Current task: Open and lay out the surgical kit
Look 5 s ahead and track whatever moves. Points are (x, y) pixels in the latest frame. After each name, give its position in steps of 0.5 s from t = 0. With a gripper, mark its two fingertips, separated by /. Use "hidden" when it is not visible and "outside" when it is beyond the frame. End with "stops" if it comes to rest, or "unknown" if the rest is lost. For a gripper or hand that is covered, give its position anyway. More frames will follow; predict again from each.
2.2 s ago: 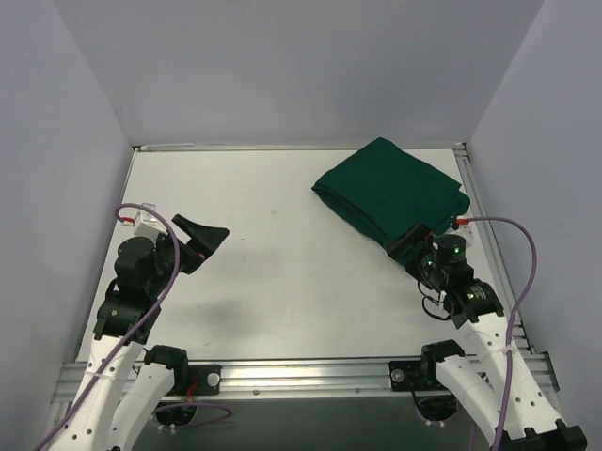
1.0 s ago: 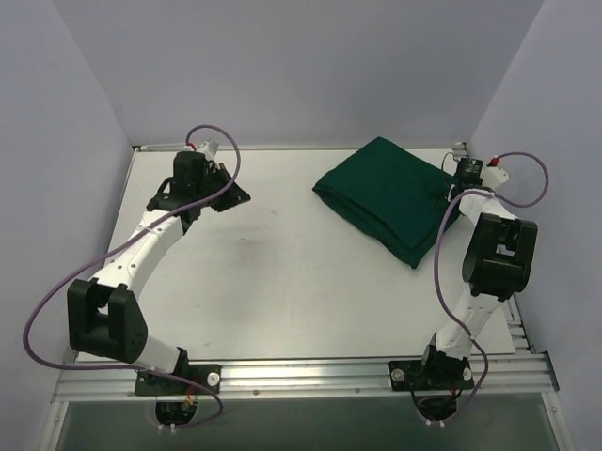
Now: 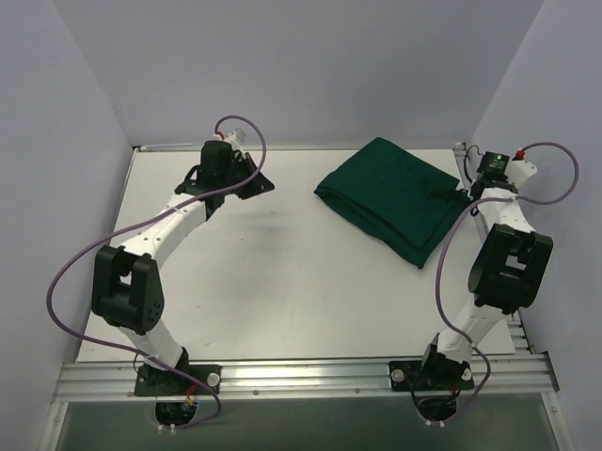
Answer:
dark green surgical drape: (393, 198) (389, 195) (360, 187) (340, 183) (340, 183) (340, 183) (331, 185) (310, 193) (308, 195) stops
left gripper: (274, 189)/(273, 185) (274, 192)/(272, 188) (270, 198)/(269, 195) (254, 209)/(255, 206) (238, 212)/(240, 209) (236, 212)/(238, 210) (236, 211)/(239, 208) (235, 214)/(237, 211) (241, 214)/(243, 211) (247, 214)/(250, 210) (273, 212)/(277, 208)
right gripper: (458, 197)/(460, 193) (449, 192)/(451, 186) (441, 190)/(433, 177) (422, 188)/(404, 173) (400, 184)/(384, 170) (393, 186)/(383, 173) (382, 189)/(376, 169) (365, 191)/(357, 170) (375, 200)/(360, 181) (383, 210)/(363, 193) (370, 217)/(360, 206)

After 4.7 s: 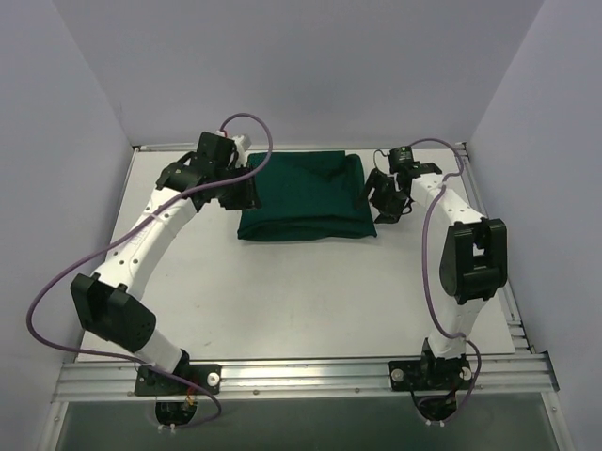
dark green surgical drape: (306, 197) (306, 197) (306, 197) (306, 197) (306, 197) (306, 197) (306, 197) (306, 197) (306, 197) (295, 195) (264, 198)
left gripper: (258, 209)/(262, 205) (280, 213)/(285, 210) (311, 213)/(317, 208) (335, 210)/(344, 202) (297, 191)/(305, 186) (241, 177)/(253, 170) (335, 215)/(349, 196) (357, 232)/(373, 213) (350, 222)/(361, 212) (276, 188)/(282, 184) (170, 187)/(132, 175)
right gripper: (375, 222)/(358, 204) (368, 215)/(360, 207) (365, 204)/(362, 199) (366, 197)/(362, 188) (367, 194)/(352, 174) (378, 189)/(358, 169) (416, 208)/(396, 184) (423, 220)/(403, 195) (418, 223)/(396, 199) (391, 208)/(366, 189) (309, 198)/(289, 190)

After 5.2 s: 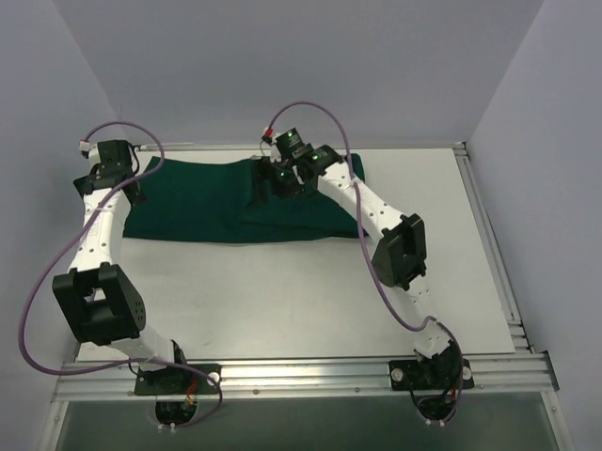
left gripper: (143, 201)/(77, 182) (137, 227)/(159, 215) (141, 230)/(166, 216) (142, 230)/(168, 215) (142, 230)/(168, 215) (142, 230)/(168, 215) (142, 230)/(169, 215) (143, 232)/(170, 217) (145, 235)/(172, 219) (148, 239)/(176, 222) (151, 245)/(177, 228)
right gripper: (271, 199)/(254, 195) (240, 221)/(222, 191) (238, 227)/(219, 196) (238, 226)/(221, 200) (239, 224)/(225, 204) (240, 225)/(226, 206) (242, 225)/(228, 206) (260, 213)/(248, 199) (276, 203)/(266, 193) stops

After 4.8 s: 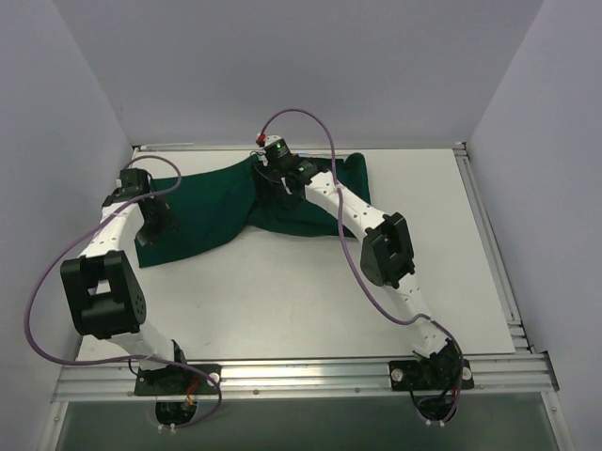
dark green surgical drape: (252, 204) (252, 204) (252, 204) (252, 204) (288, 200) (309, 203) (315, 203) stops
left gripper: (150, 242)/(179, 224) (153, 250)/(174, 236) (153, 252)/(172, 239) (152, 255)/(169, 242) (152, 252)/(169, 239) (154, 241)/(173, 230) (157, 232)/(174, 220) (162, 224)/(173, 209) (145, 194)/(163, 180) (157, 191)/(181, 178) (172, 191)/(198, 178)
right gripper: (270, 202)/(260, 193) (278, 199)/(269, 191) (281, 199)/(273, 192) (283, 198)/(276, 193) (407, 177)/(403, 172) (429, 173)/(421, 166) (417, 189)/(407, 181) (407, 210)/(396, 200) (402, 176)/(386, 161) (382, 167)/(365, 151) (375, 169)/(360, 155)

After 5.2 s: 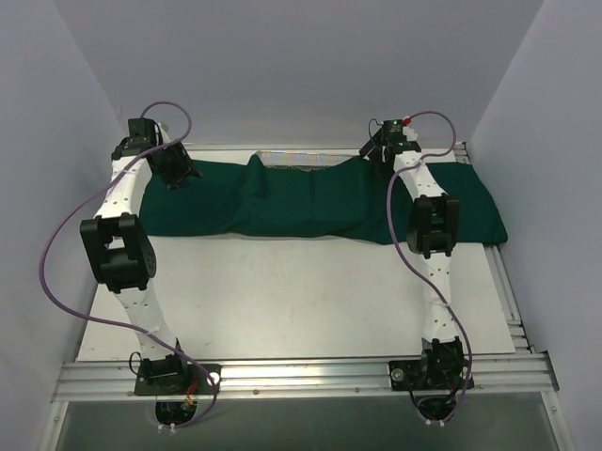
dark green surgical drape: (317, 200) (317, 199) (317, 198) (316, 201) (314, 208) stops
left gripper: (177, 189)/(203, 176) (176, 192)/(201, 179) (174, 195)/(200, 182) (179, 201)/(203, 186) (187, 215)/(209, 199) (188, 205)/(213, 191) stops
right gripper: (374, 168)/(360, 155) (375, 161)/(365, 152) (376, 155)/(370, 149) (377, 176)/(372, 170) (394, 234)/(387, 227) (396, 202)/(379, 191) (397, 195)/(386, 186) (398, 189)/(392, 182) stops

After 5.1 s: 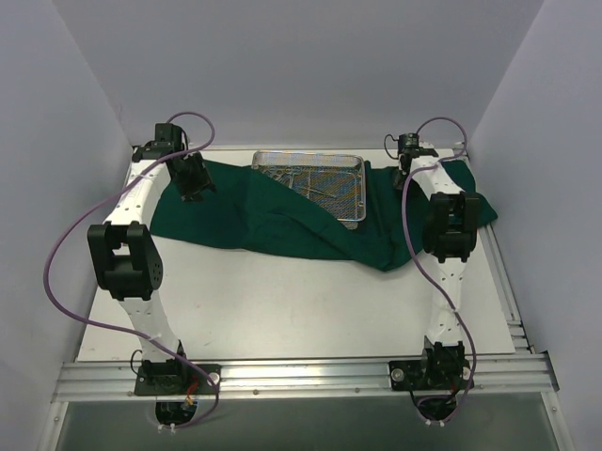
left gripper: (191, 201)/(216, 190) (191, 203)/(214, 192) (192, 204)/(215, 194) (194, 209)/(216, 197) (194, 209)/(216, 198) (194, 210)/(216, 198) (194, 210)/(216, 198) (194, 210)/(217, 199) (195, 212)/(218, 201) (192, 213)/(216, 201) (187, 213)/(211, 201)
right gripper: (399, 189)/(394, 182) (398, 193)/(393, 186) (399, 190)/(394, 184) (398, 177)/(393, 171) (401, 182)/(396, 175) (410, 179)/(405, 172) (413, 179)/(408, 173) (415, 181)/(411, 175) (420, 182)/(415, 177) (428, 182)/(423, 177) (437, 182)/(433, 177)

